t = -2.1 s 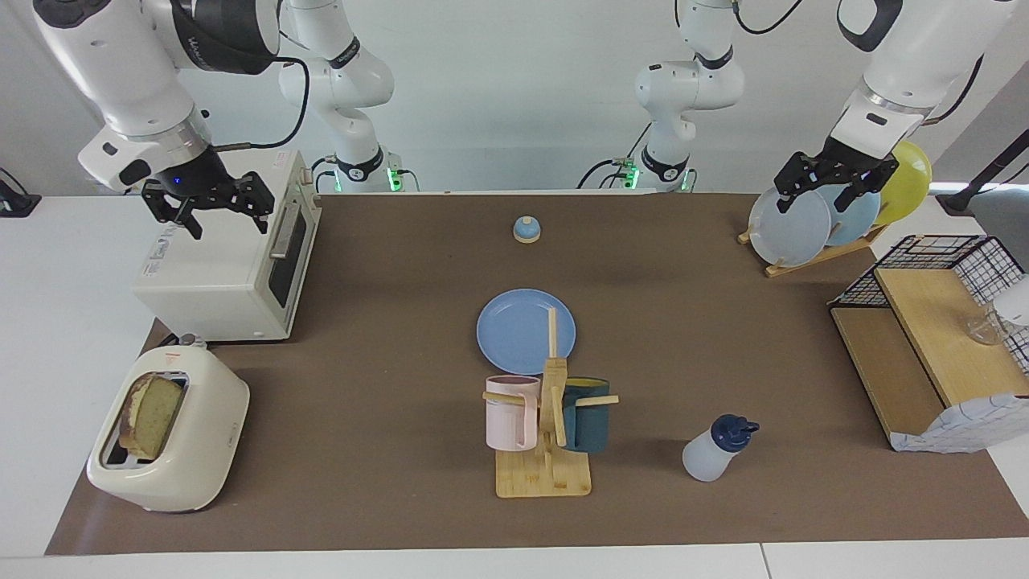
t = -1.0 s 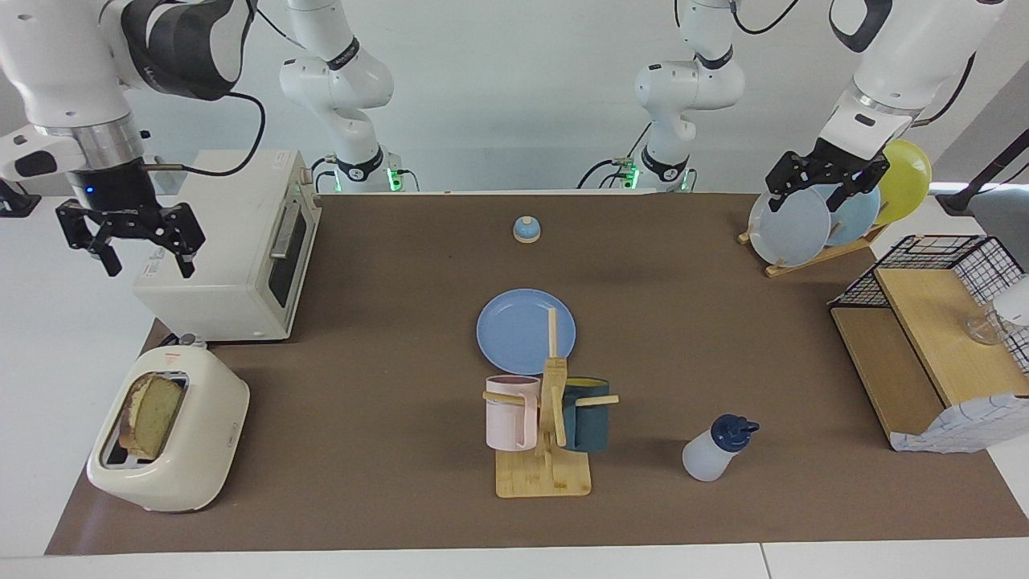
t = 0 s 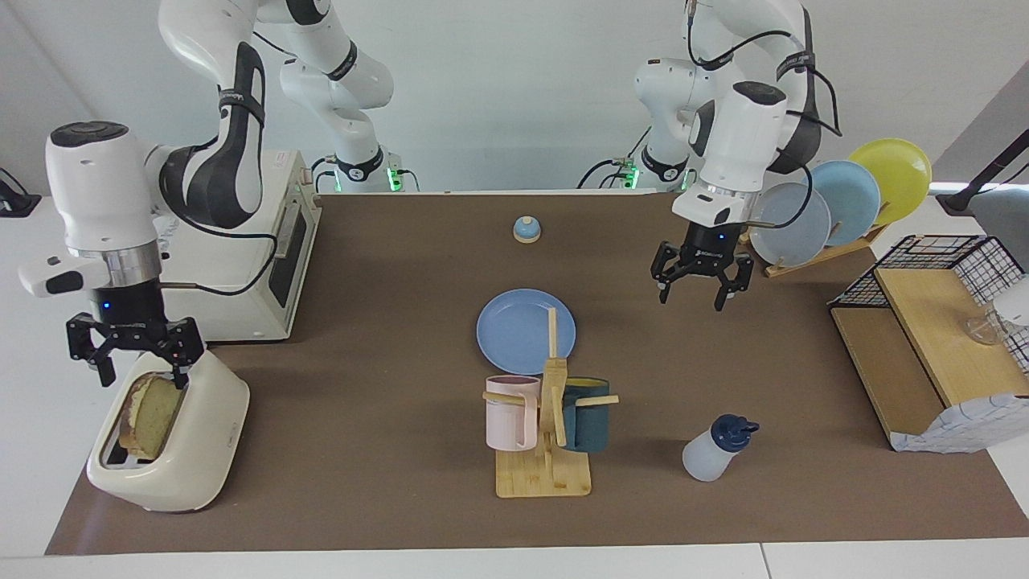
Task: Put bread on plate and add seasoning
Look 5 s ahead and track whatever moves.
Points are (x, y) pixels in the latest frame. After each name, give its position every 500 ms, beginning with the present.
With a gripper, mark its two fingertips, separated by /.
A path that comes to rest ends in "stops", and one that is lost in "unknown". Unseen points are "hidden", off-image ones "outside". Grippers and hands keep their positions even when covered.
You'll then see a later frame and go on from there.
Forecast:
slice of bread: (150, 418) (148, 418) (147, 418) (214, 333) (422, 282) (489, 290) (527, 303) (544, 314) (538, 319) (525, 323) (513, 325)
robot's left gripper: (664, 303)/(715, 310) (650, 360)/(698, 367) (663, 395)/(709, 394) (667, 421)/(715, 417) (677, 437)/(726, 432) (688, 451)/(738, 445) (685, 468)/(732, 461) (693, 475)/(739, 466) (703, 479)/(738, 472) (715, 481)/(742, 476) (719, 479)/(745, 476)
robot's right gripper: (113, 386)/(181, 388) (128, 396)/(155, 396) (133, 380)/(140, 380) (211, 303)/(217, 302) (404, 262)/(409, 261) (493, 280)/(497, 278) (533, 295)/(536, 294) (530, 302)/(533, 301) (520, 308)/(524, 307) (497, 316)/(500, 316) (487, 315)/(491, 314)

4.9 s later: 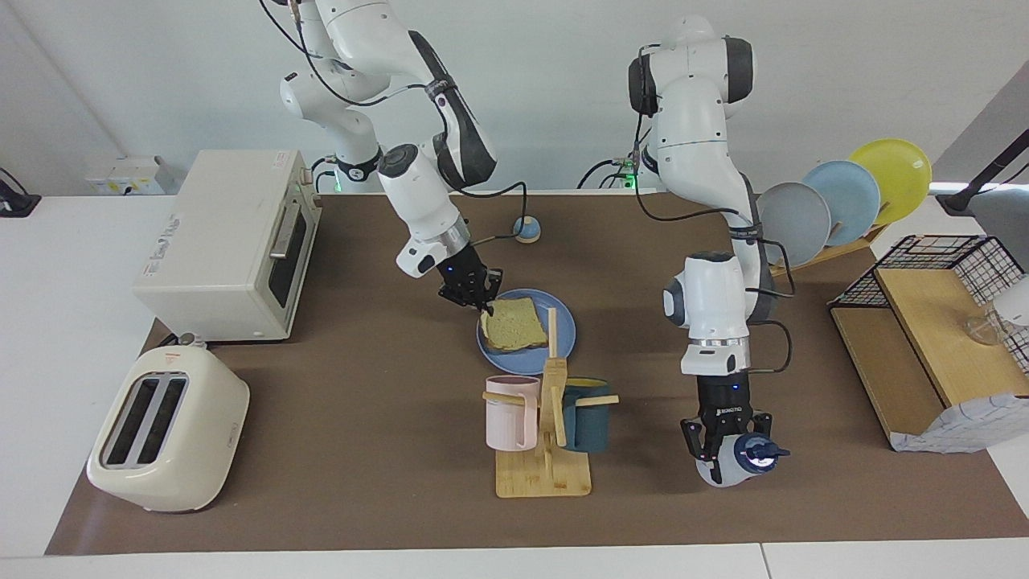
seasoning bottle with blue cap: (735, 458) (730, 441) (723, 366) (712, 313) (656, 260) (646, 246) (640, 236) stops
robot's left gripper: (720, 480)/(746, 476) (710, 462)/(738, 461) (703, 376)/(732, 387) (691, 315)/(712, 331) (648, 267)/(662, 286) (643, 248)/(651, 268) (633, 241)/(641, 260) stops
robot's right gripper: (488, 315)/(491, 314) (474, 318)/(495, 314) (472, 302)/(515, 289) (490, 267)/(535, 256) (499, 253)/(545, 239) (532, 228)/(577, 210) (579, 206)/(618, 188) (594, 204)/(611, 196) (601, 203)/(617, 195) (609, 199)/(609, 199) (601, 207)/(620, 198)

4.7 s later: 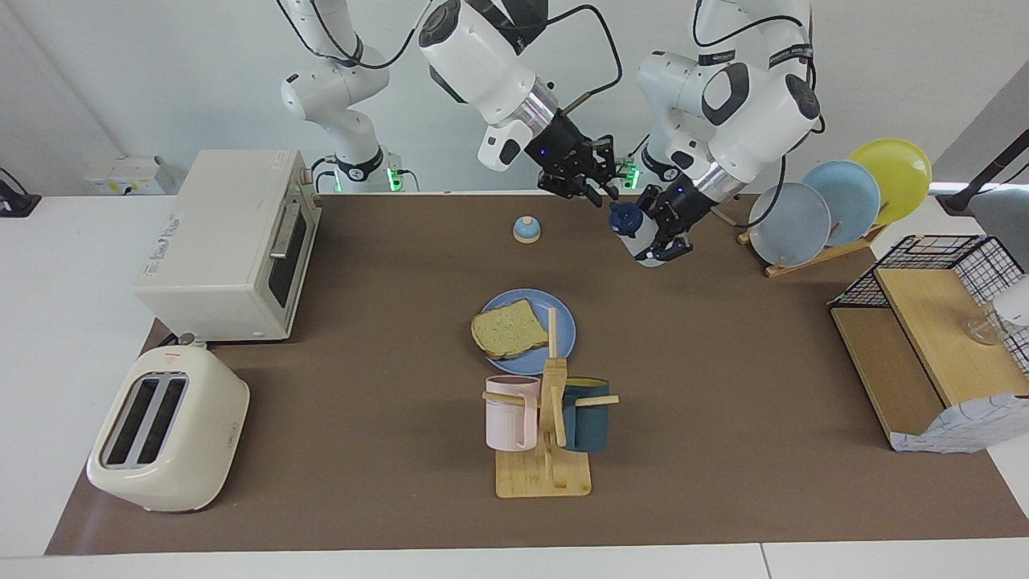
seasoning bottle with blue cap: (641, 233) (641, 233) (641, 233) (643, 233) (639, 231) (639, 232) (634, 237) (623, 245) (612, 262) (600, 280) (597, 283)
robot's left gripper: (630, 239)/(639, 258) (630, 239)/(639, 258) (629, 239)/(639, 258) (630, 240)/(639, 259) (627, 237)/(637, 256) (628, 238)/(638, 257) (624, 245)/(635, 263) (619, 255)/(630, 272) (622, 267)/(631, 283) (614, 280)/(622, 295) (621, 279)/(626, 293)
robot's right gripper: (603, 202)/(615, 197) (604, 213)/(619, 206) (608, 212)/(616, 208) (615, 213)/(621, 210) (610, 209)/(612, 207) (540, 238)/(566, 224) (326, 255)/(378, 243) (278, 219)/(333, 215) (247, 223)/(304, 222) stops

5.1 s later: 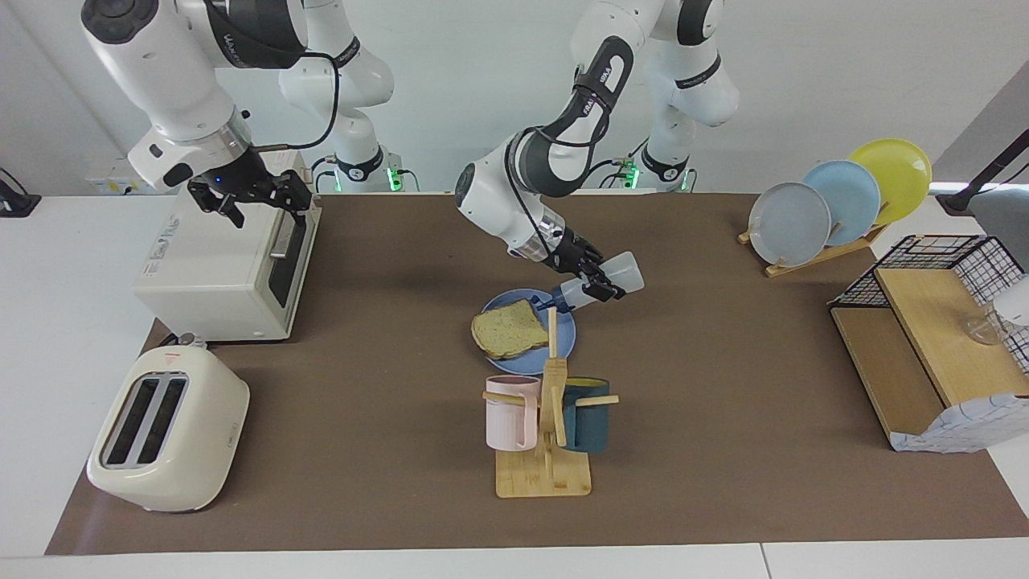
seasoning bottle with blue cap: (597, 283) (604, 281) (598, 270) (620, 288) (596, 278) (593, 282) (603, 295) (591, 280) (627, 276) (685, 295) (718, 317)
robot's left gripper: (627, 276)/(633, 290) (626, 277)/(631, 291) (615, 260)/(615, 271) (654, 284)/(654, 297) (607, 271)/(603, 282) (618, 280)/(614, 292) (638, 297)/(635, 310) (606, 280)/(604, 292) (637, 275)/(643, 285) (696, 288)/(718, 298) (711, 336)/(740, 342)
robot's right gripper: (240, 224)/(296, 223) (232, 228)/(288, 228) (225, 228)/(282, 228) (228, 228)/(285, 228) (218, 227)/(274, 228) stops

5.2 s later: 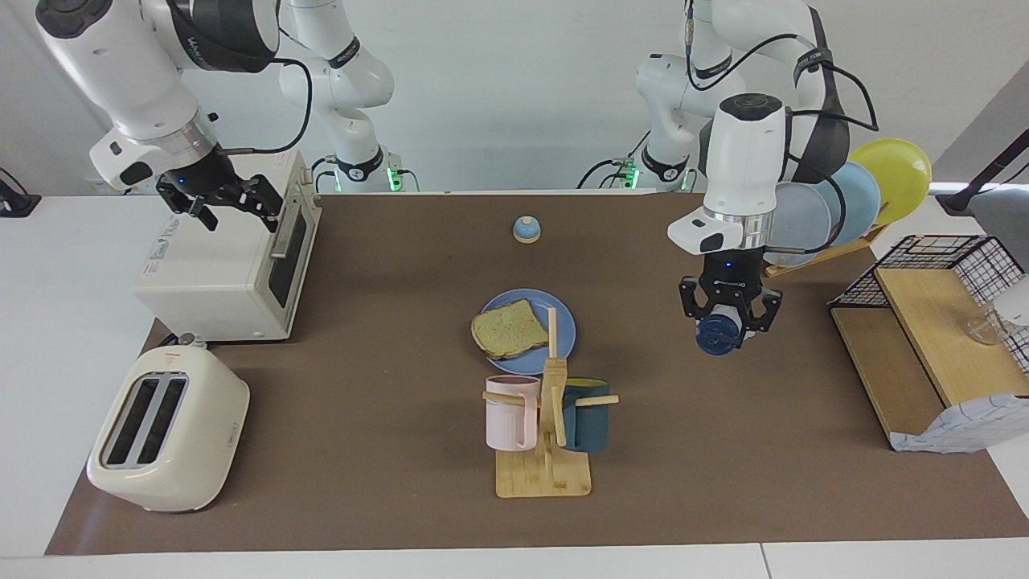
seasoning bottle with blue cap: (723, 325) (711, 364) (700, 394) (701, 415) (695, 428) stops
robot's left gripper: (709, 350)/(739, 354) (690, 385)/(717, 387) (675, 419)/(702, 422) (682, 444)/(708, 447) (678, 446)/(704, 449) (676, 444)/(700, 448) (676, 443)/(702, 446) (665, 430)/(714, 436) (666, 430)/(715, 436) (668, 410)/(716, 416) (627, 344)/(674, 352)

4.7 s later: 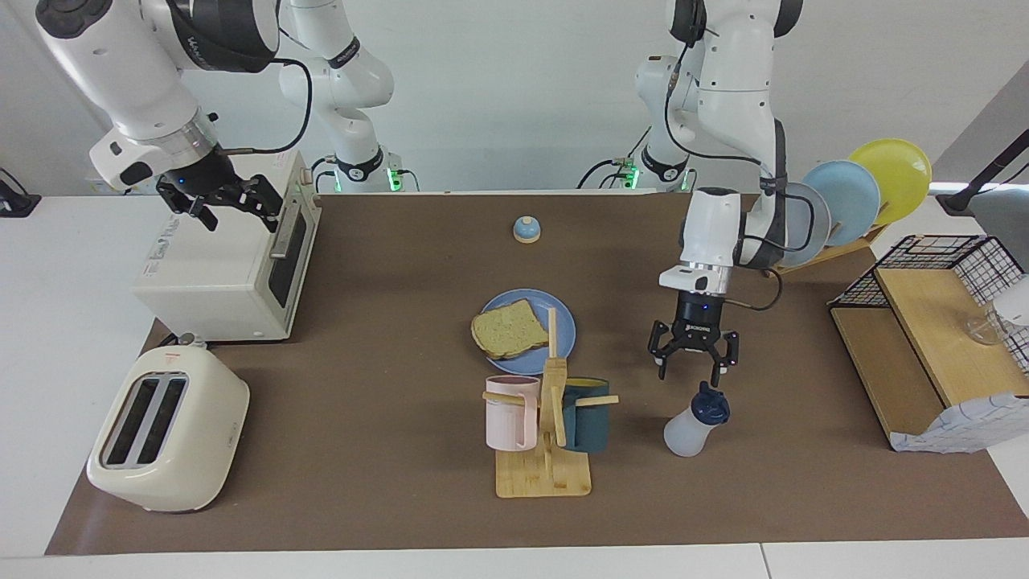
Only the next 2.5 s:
robot's left gripper: (667, 384)/(716, 390) (606, 314)/(655, 321) (658, 250)/(714, 254) (763, 222)/(822, 227) (782, 215)/(839, 218) (784, 209)/(837, 211)

